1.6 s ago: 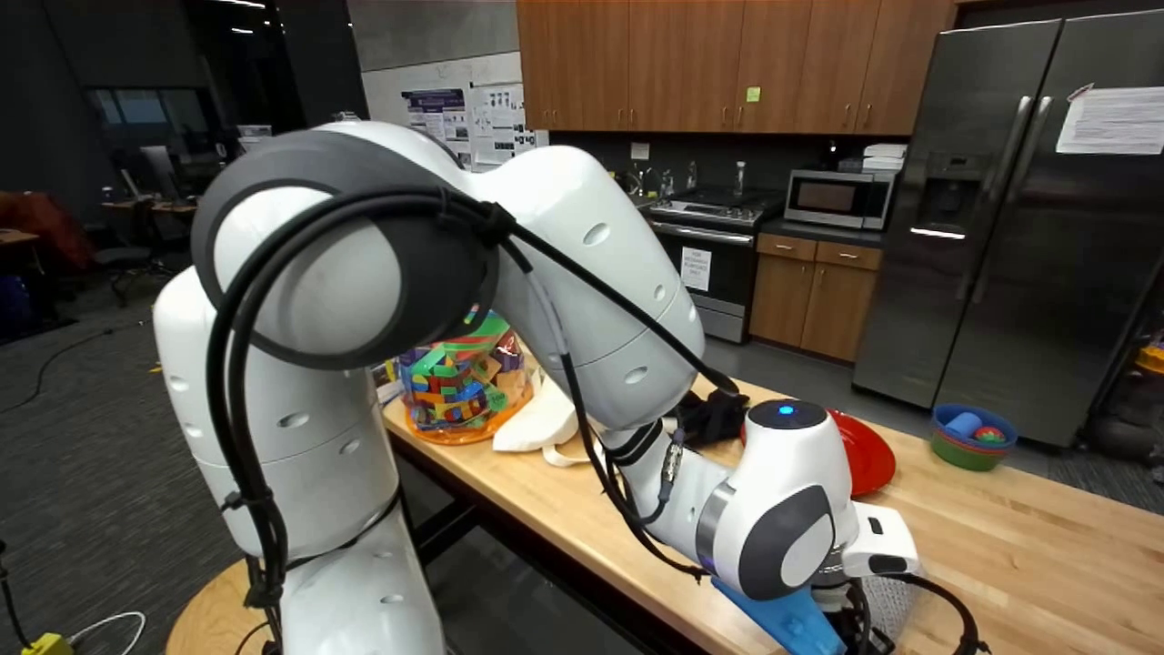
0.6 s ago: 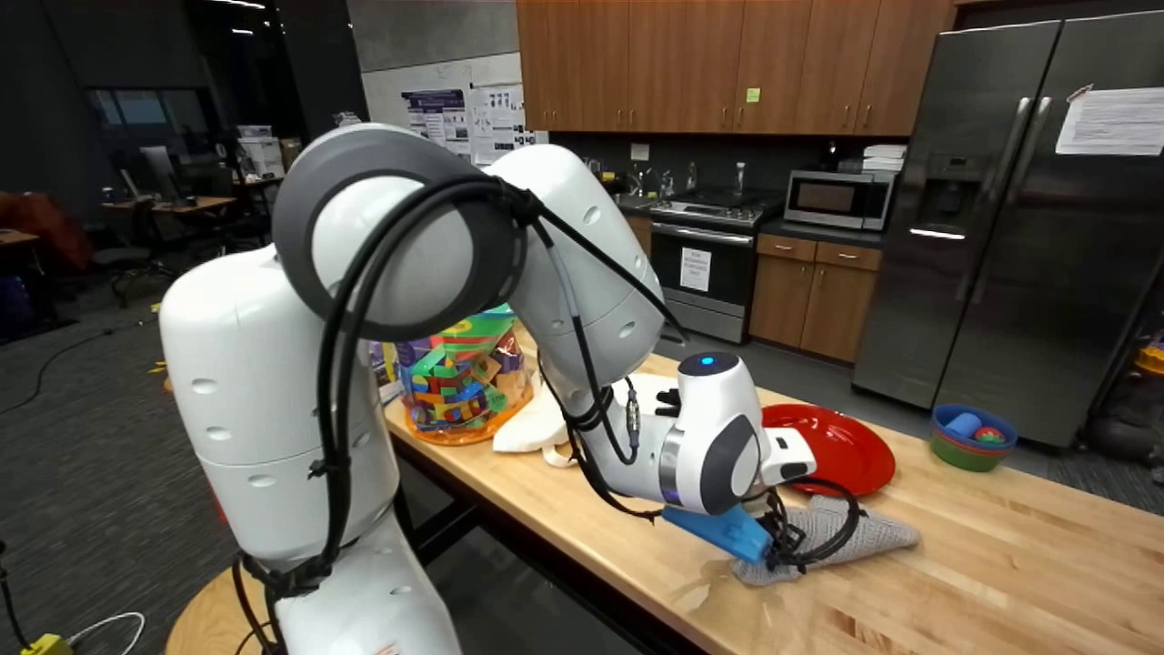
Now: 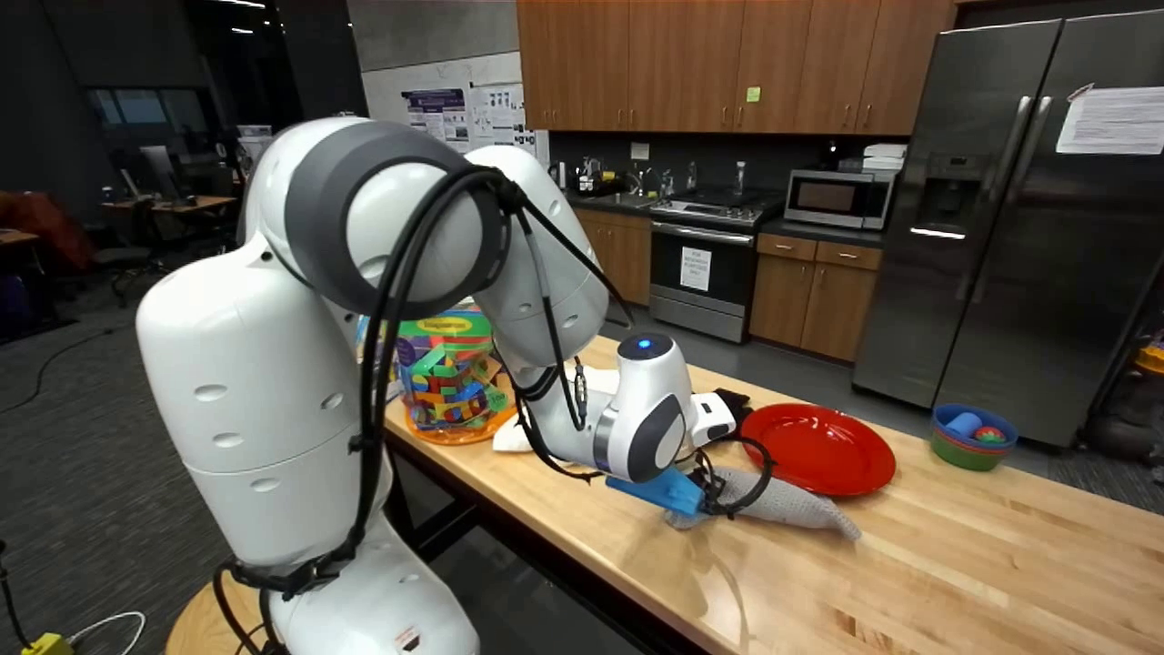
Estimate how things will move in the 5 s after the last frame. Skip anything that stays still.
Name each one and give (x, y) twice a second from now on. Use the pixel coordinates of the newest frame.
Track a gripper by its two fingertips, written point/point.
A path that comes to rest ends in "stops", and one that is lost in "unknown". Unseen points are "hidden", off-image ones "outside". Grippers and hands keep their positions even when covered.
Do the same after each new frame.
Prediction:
gray knitted cloth: (760, 500) (742, 492) (725, 484) (722, 487) (749, 512) (778, 532) (794, 540) (787, 532) (764, 507) (742, 484) (746, 485)
gripper: (697, 510)/(689, 508) (626, 473)/(619, 471) (645, 499)/(638, 497) (693, 516)/(686, 512) (762, 539)/(754, 535) (807, 571)/(799, 565) (812, 582)/(805, 576) (787, 561)/(780, 556) (733, 526)/(726, 522) (704, 518)/(696, 514) (713, 519)/(706, 515)

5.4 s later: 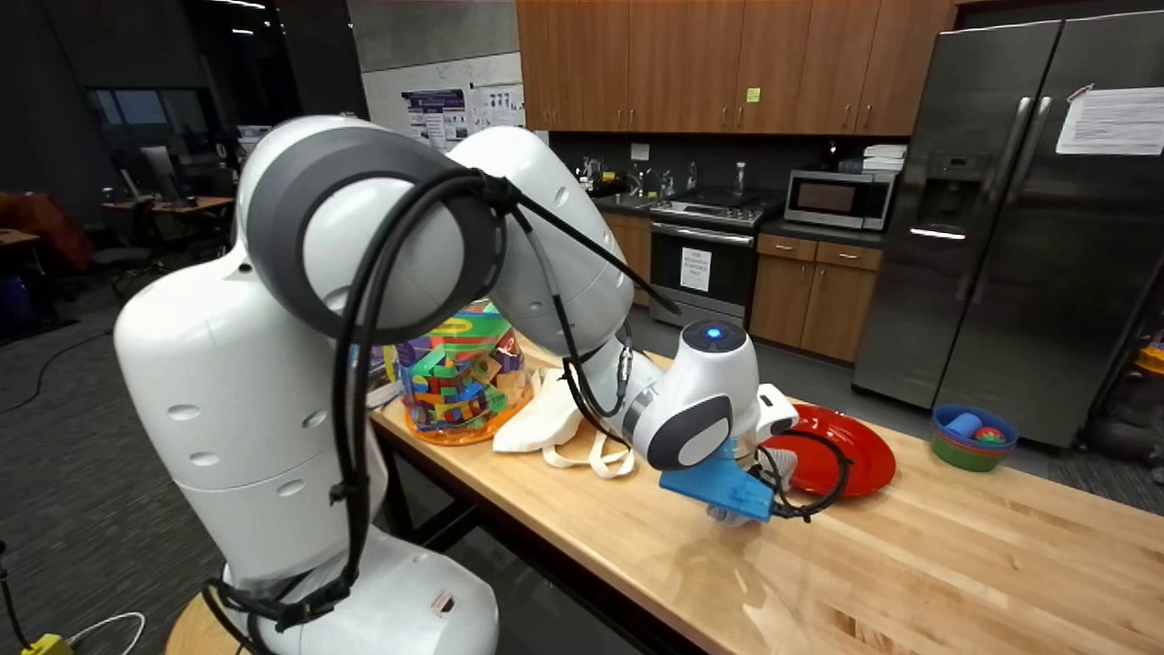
gray knitted cloth: (751, 486) (771, 489) (809, 531) (851, 551) (880, 514) (846, 465) (783, 411) (717, 357) (738, 360) (833, 410) (934, 505)
gripper: (743, 506)/(734, 503) (789, 496)/(780, 493) (859, 537)/(848, 531) (880, 534)/(868, 528) (898, 483)/(886, 478) (852, 427)/(842, 424) (783, 373)/(775, 372) (716, 322)/(709, 322) (714, 319)/(707, 319) (840, 379)/(831, 378) (955, 472)/(942, 468)

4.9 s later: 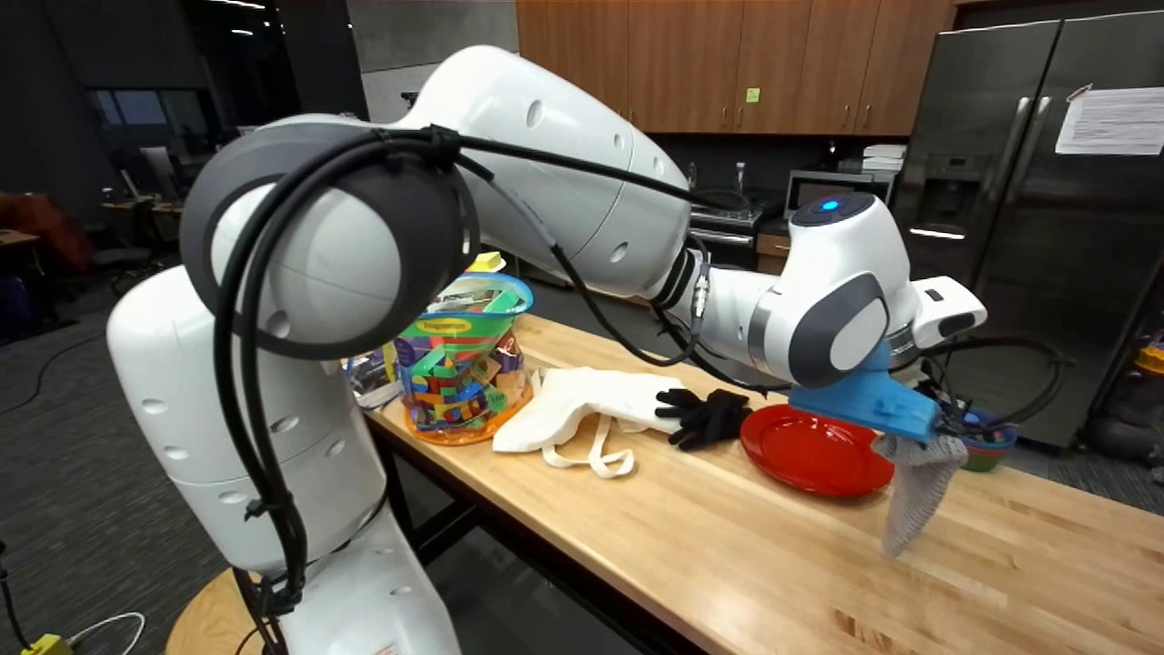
gray knitted cloth: (919, 479) (978, 577) (897, 618) (818, 589) (727, 482) (717, 426) (768, 434) (813, 451) (835, 477) (858, 503) (871, 519)
gripper: (930, 447)/(918, 444) (992, 537)/(977, 531) (863, 630)/(851, 623) (743, 557)/(734, 554) (691, 451)/(683, 450) (709, 390)/(702, 390) (759, 392)/(750, 391) (838, 416)/(829, 414) (893, 435)/(882, 432) (893, 441)/(863, 436) (894, 441)/(864, 436)

